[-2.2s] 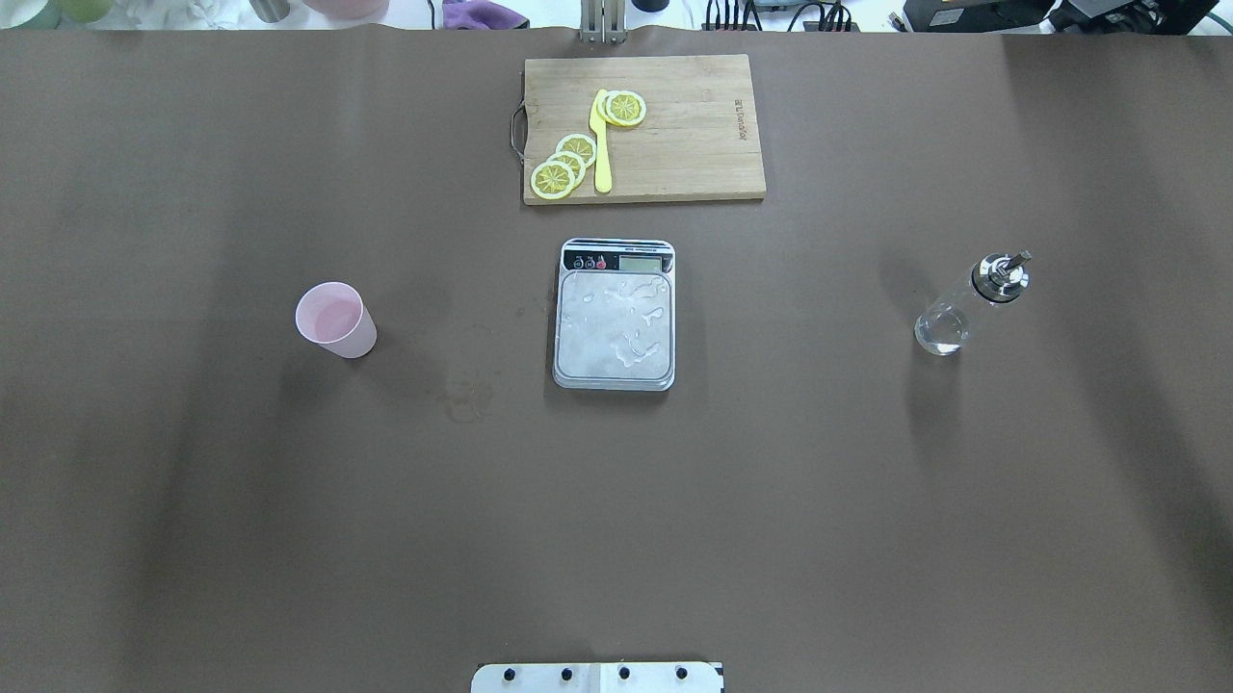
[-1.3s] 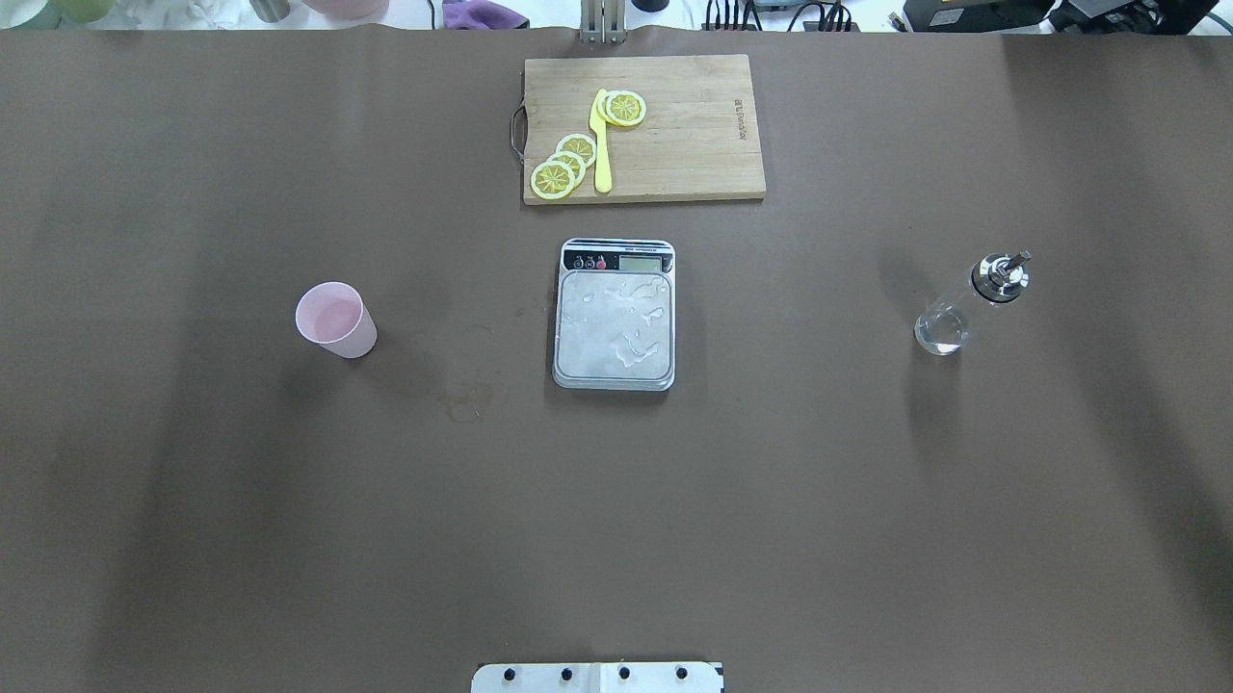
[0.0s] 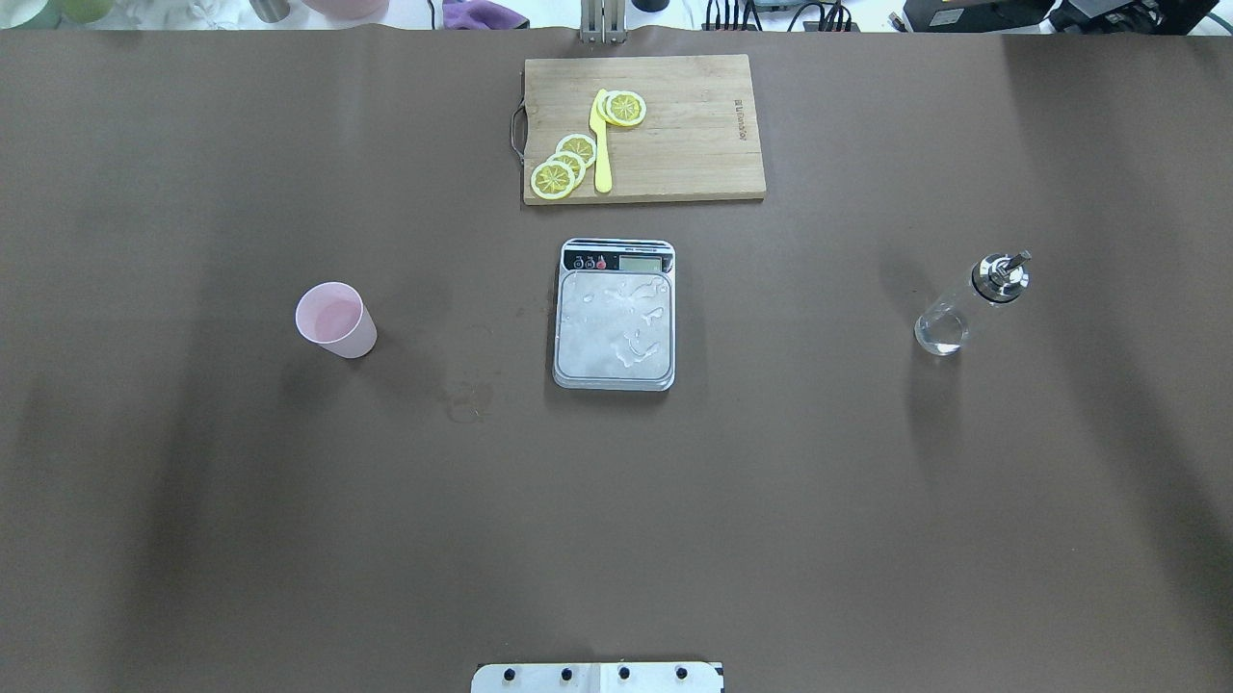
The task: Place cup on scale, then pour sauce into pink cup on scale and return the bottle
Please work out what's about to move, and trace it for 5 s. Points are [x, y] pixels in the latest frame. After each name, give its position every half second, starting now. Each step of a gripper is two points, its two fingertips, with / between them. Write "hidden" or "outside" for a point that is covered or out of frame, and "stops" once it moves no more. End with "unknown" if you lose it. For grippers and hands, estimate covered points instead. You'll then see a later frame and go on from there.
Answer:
pink plastic cup: [335, 320] [335, 320] [335, 320] [335, 320] [336, 320] [350, 314] [441, 281] [508, 289] [575, 297] [616, 302] [615, 301]
robot's left gripper: outside outside [88, 262]/[156, 259] [242, 309]/[310, 306] [269, 315]/[322, 312] [310, 314]/[315, 314] [419, 275]/[421, 275] [531, 277]/[533, 277] [575, 294]/[577, 293] [563, 301]/[590, 296] [486, 254]/[562, 232]

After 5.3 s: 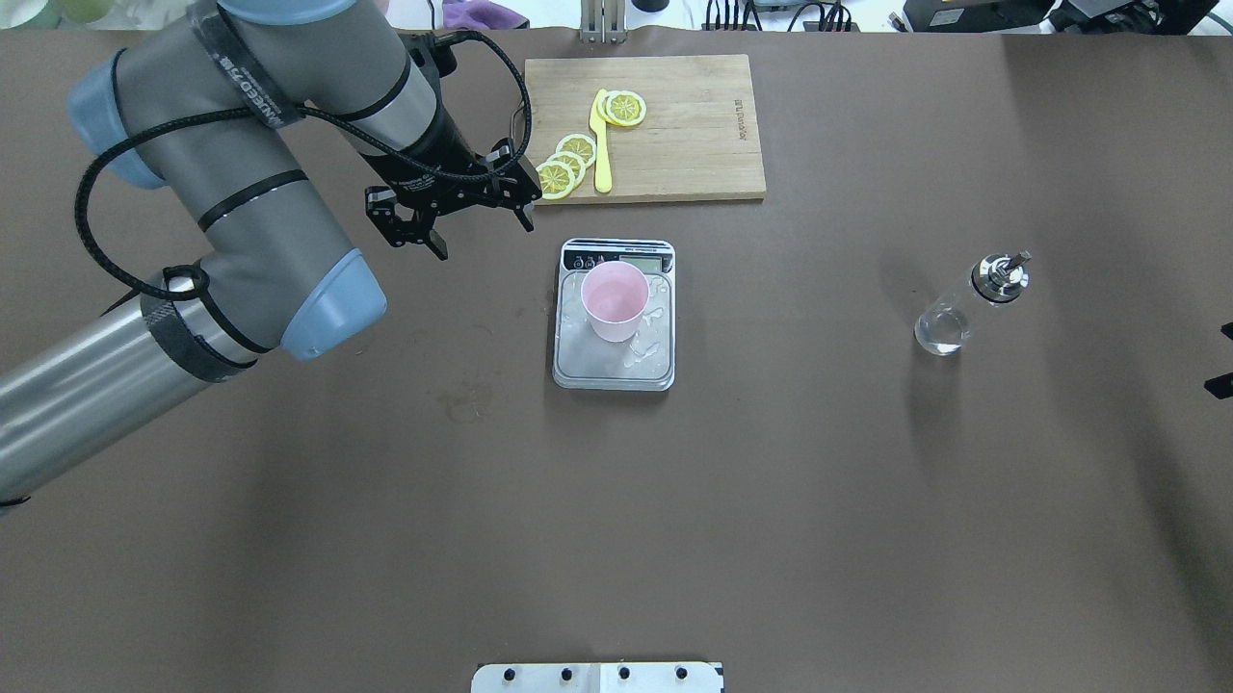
clear glass bottle with metal spout: [969, 304] [969, 304] [969, 304] [969, 304] [969, 304] [969, 304] [969, 304] [969, 303] [965, 304] [942, 285] [898, 254]
robot's left gripper: [448, 251]/[526, 226] [432, 244]/[510, 218] [427, 240]/[505, 214] [425, 238]/[503, 211] [418, 237]/[497, 210] [416, 237]/[494, 210] [415, 235]/[493, 208] [413, 236]/[491, 209] [412, 236]/[491, 209] [412, 237]/[490, 209] [394, 229]/[472, 200]
robot's right gripper: [1211, 391]/[1226, 337] [1125, 372]/[1146, 324] [1057, 360]/[1082, 315] [992, 333]/[1024, 288] [956, 330]/[988, 286] [941, 328]/[973, 284] [940, 328]/[972, 286] [925, 325]/[958, 285] [922, 328]/[951, 291] [901, 310]/[924, 279] [852, 276]/[878, 246]

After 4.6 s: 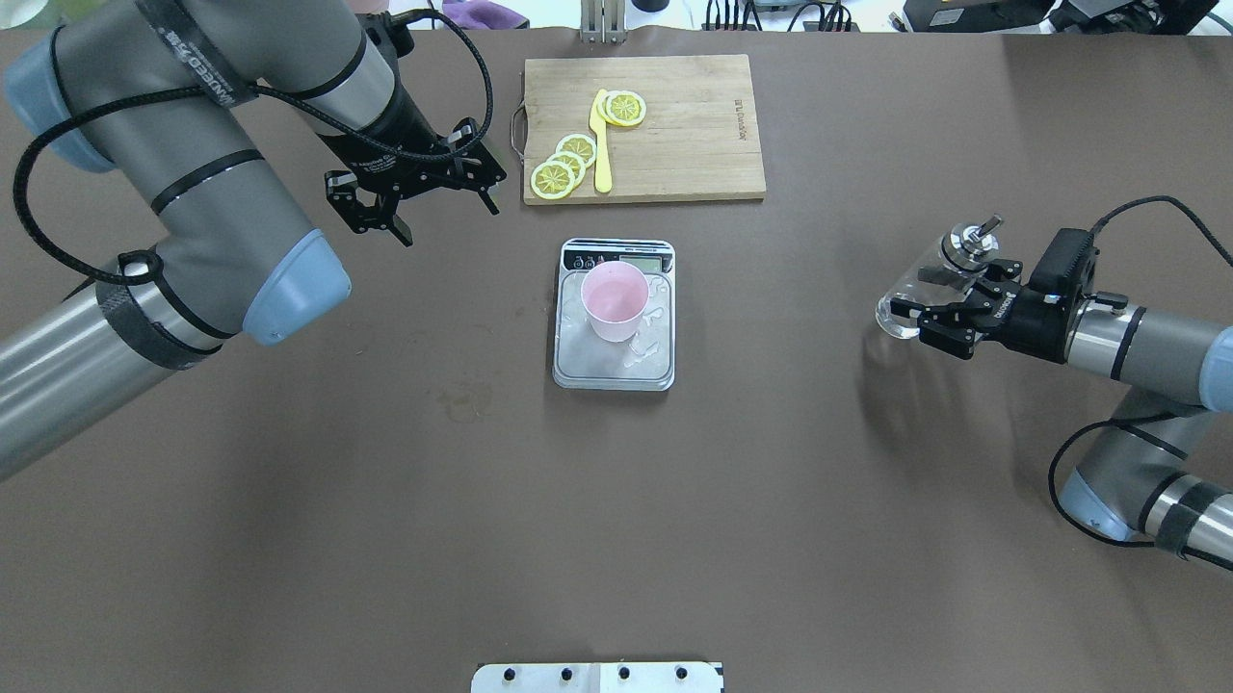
clear glass bottle with metal spout: [936, 279] [888, 250] [833, 235] [758, 285] [744, 294] [731, 294] [731, 287] [734, 272] [738, 257] [738, 246] [740, 243]
robot's left gripper: [411, 236]/[490, 209] [384, 226]/[463, 198] [343, 212]/[422, 183] [287, 197]/[366, 172] [252, 185]/[332, 160] [217, 190]/[297, 168] [214, 192]/[294, 170] stops
robot's right gripper: [891, 302]/[915, 272] [844, 272]/[872, 241] [790, 271]/[826, 238] [747, 312]/[783, 274] [766, 328]/[794, 281] [781, 325]/[798, 273] [780, 313]/[790, 259] [783, 298]/[785, 243] [789, 281]/[782, 225] [788, 265]/[775, 210] [793, 260]/[777, 205]

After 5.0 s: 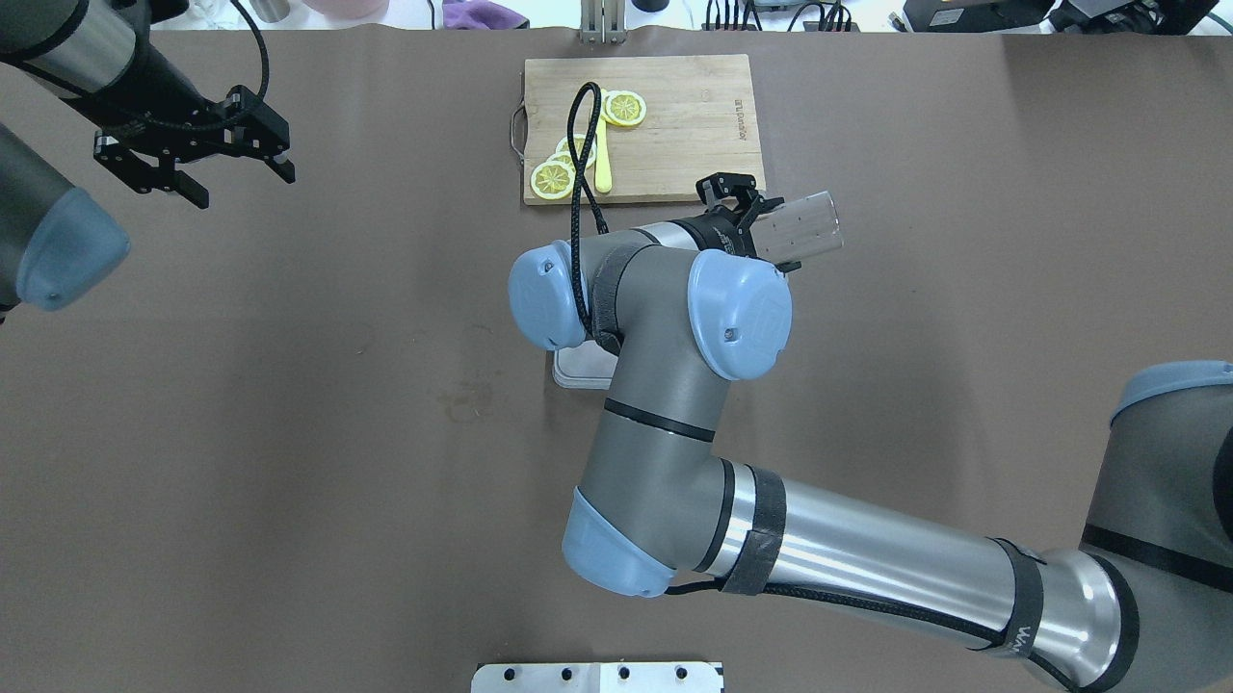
clear glass bottle with metal spout: [740, 243] [741, 241] [767, 246] [836, 231] [913, 215] [987, 211] [1039, 238] [1069, 266] [1086, 285] [1090, 294] [1089, 308]
robot's right gripper: [794, 260]/[777, 205] [788, 256]/[775, 199] [808, 275]/[815, 218] [833, 266]/[860, 214] [901, 252]/[932, 205] [963, 257]/[992, 214] [1000, 275]/[1027, 239] [1024, 296]/[1048, 263] [1039, 313]/[1060, 279] [1044, 319]/[1065, 286] [1050, 335]/[1076, 288]

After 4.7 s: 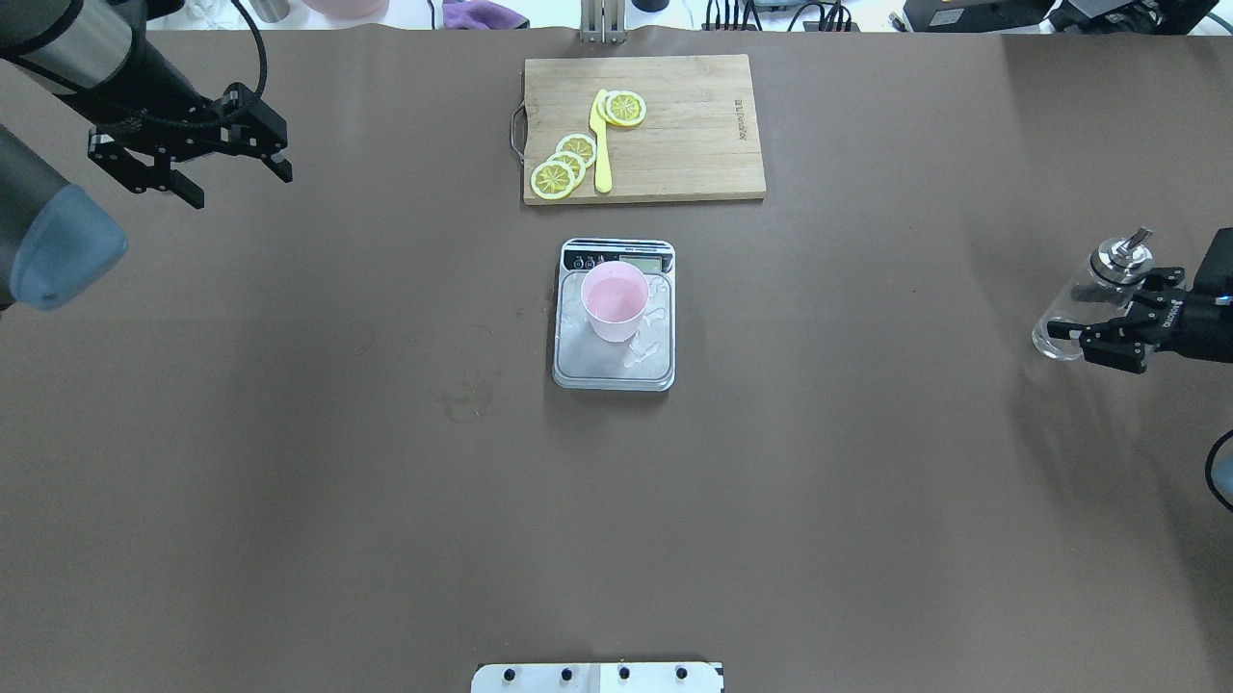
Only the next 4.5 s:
robot's left gripper: [203, 199]/[285, 176] [204, 198]/[285, 176] [202, 197]/[284, 174] [189, 188]/[272, 167] [97, 172]/[180, 166] outside outside outside outside outside
robot's right gripper: [1045, 325]/[1066, 290] [1055, 341]/[1082, 292] [1129, 380]/[1150, 328] outside [1231, 263]/outside outside outside outside outside outside

